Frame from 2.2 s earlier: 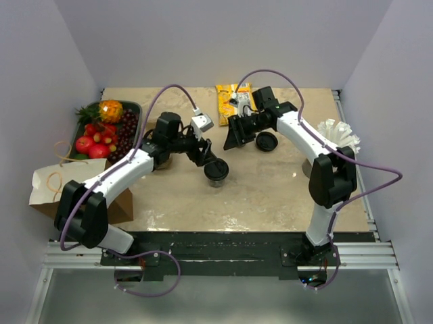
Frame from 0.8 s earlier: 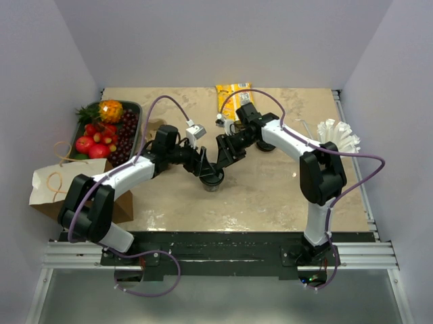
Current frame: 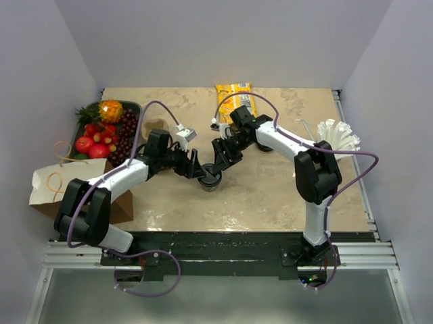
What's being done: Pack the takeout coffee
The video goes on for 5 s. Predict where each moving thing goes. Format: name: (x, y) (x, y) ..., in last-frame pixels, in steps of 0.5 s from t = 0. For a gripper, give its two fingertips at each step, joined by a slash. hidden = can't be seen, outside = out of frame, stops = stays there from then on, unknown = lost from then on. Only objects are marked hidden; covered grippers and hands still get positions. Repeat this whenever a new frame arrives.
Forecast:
robot's left gripper: (196, 169)/(205, 174) (199, 169)/(206, 172) (197, 169)/(204, 168) (197, 171)/(203, 168) (197, 171)/(203, 169) (194, 163)/(202, 163) (193, 162)/(201, 162) (193, 165)/(200, 166) (193, 166)/(200, 167) stops
robot's right gripper: (215, 172)/(222, 170) (213, 173)/(217, 172) (213, 172)/(217, 171) (213, 171)/(217, 171) (213, 172)/(216, 171) (213, 168)/(219, 165) (214, 167)/(220, 163) (208, 164)/(214, 161) (206, 166)/(209, 164) (207, 168)/(210, 168) (207, 170)/(210, 170)

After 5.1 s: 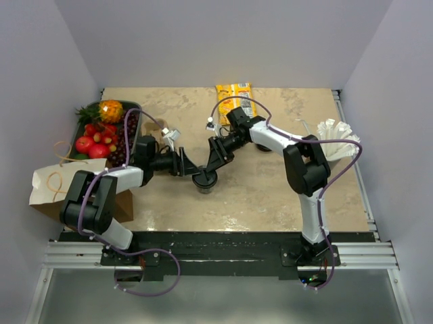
robot's left gripper: (194, 169)/(201, 171) (185, 167)/(193, 167) (183, 172)/(192, 171) (185, 172)/(193, 172) (187, 172)/(195, 173) (187, 175)/(195, 176) (188, 173)/(198, 175) (188, 171)/(199, 174) (190, 158)/(201, 165) (191, 144)/(204, 154) (189, 141)/(202, 152)
robot's right gripper: (207, 171)/(211, 171) (207, 173)/(212, 171) (207, 173)/(212, 171) (207, 173)/(212, 171) (207, 173)/(212, 171) (207, 173)/(212, 171) (209, 175)/(214, 173) (210, 175)/(215, 173) (214, 163)/(219, 158) (238, 122)/(243, 115) (240, 136)/(242, 128)

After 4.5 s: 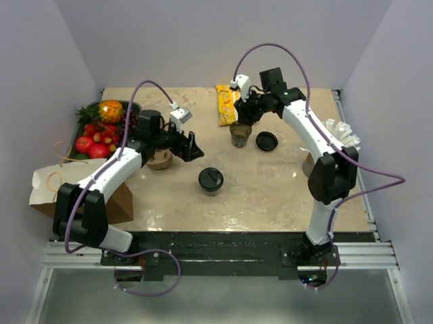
open translucent brown cup: (240, 134) (240, 134) (240, 134) (241, 136) (242, 147) (246, 171) (246, 175) stops
robot's right gripper: (238, 122)/(243, 115) (240, 136)/(242, 128) (237, 140)/(238, 134) (239, 140)/(240, 139) (239, 151)/(239, 151) (246, 176)/(246, 176) (243, 175)/(243, 167) (238, 140)/(241, 134) (256, 141)/(259, 138) (257, 141)/(260, 139) (260, 139)/(263, 137)

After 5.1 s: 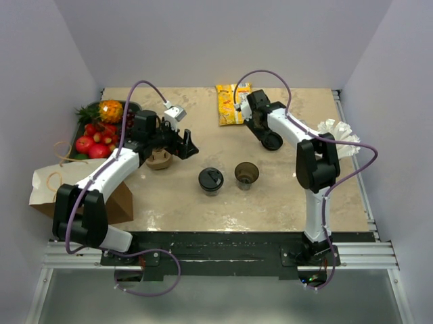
black plastic lid: (272, 140) (272, 141) (272, 140) (272, 140) (270, 140) (266, 140) (257, 140) (246, 140) stops
black plastic lid: (272, 141) (272, 141) (272, 141) (272, 141) (270, 141) (266, 140) (257, 140) (246, 140) stops
robot's right gripper: (261, 139)/(263, 137) (265, 139)/(267, 138) (261, 142)/(264, 139) (261, 145)/(263, 143) (261, 144)/(263, 144) (260, 144)/(260, 144) (235, 135)/(243, 130) (247, 146)/(249, 138) (235, 140)/(237, 137) (232, 141)/(235, 139) (232, 143)/(234, 141)

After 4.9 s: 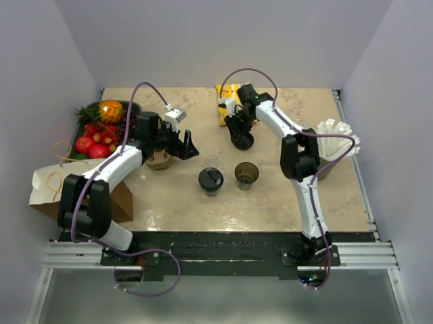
black plastic lid: (243, 140) (242, 140) (239, 137) (238, 136) (238, 132) (239, 141) (239, 151) (241, 156) (243, 158) (247, 190) (244, 210)
black plastic lid: (243, 141) (242, 141) (239, 139) (237, 140) (234, 142) stops
robot's left gripper: (184, 145)/(198, 153) (184, 145)/(198, 153) (184, 145)/(198, 152) (184, 144)/(198, 152) (186, 143)/(199, 151) (200, 122)/(204, 147) (230, 131)/(227, 156) (236, 142)/(233, 160) (239, 151)/(237, 161) (240, 156)/(238, 162) (231, 157)/(230, 172)
robot's right gripper: (232, 142)/(235, 140) (231, 143)/(233, 142) (232, 143)/(232, 143) (232, 140)/(232, 140) (234, 129)/(234, 129) (239, 134)/(239, 134) (240, 148)/(240, 148) (242, 153)/(242, 153) (242, 154)/(242, 154) (243, 154)/(243, 154) (256, 161)/(257, 157)

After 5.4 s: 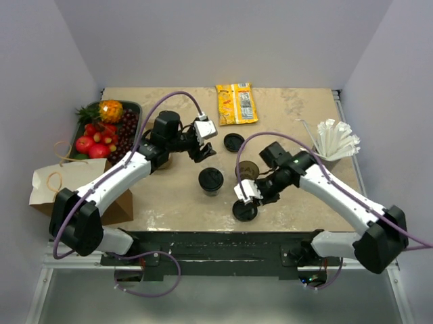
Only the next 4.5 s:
black plastic lid: (244, 210) (244, 210) (244, 210) (242, 208) (241, 207) (242, 205) (240, 200) (240, 171) (242, 162) (241, 162)
robot's left gripper: (211, 138)/(216, 152) (205, 136)/(213, 150) (203, 137)/(211, 151) (203, 137)/(212, 151) (203, 138)/(211, 152) (204, 137)/(212, 152) (204, 137)/(212, 151) (206, 137)/(214, 150) (212, 137)/(219, 151) (233, 146)/(236, 163)
robot's right gripper: (256, 205)/(253, 199) (257, 216)/(253, 212) (254, 216)/(250, 211) (257, 217)/(251, 212) (253, 217)/(249, 213) (252, 216)/(249, 213) (249, 208)/(249, 208) (249, 180)/(249, 180) (248, 167)/(248, 167) (246, 163)/(246, 163)

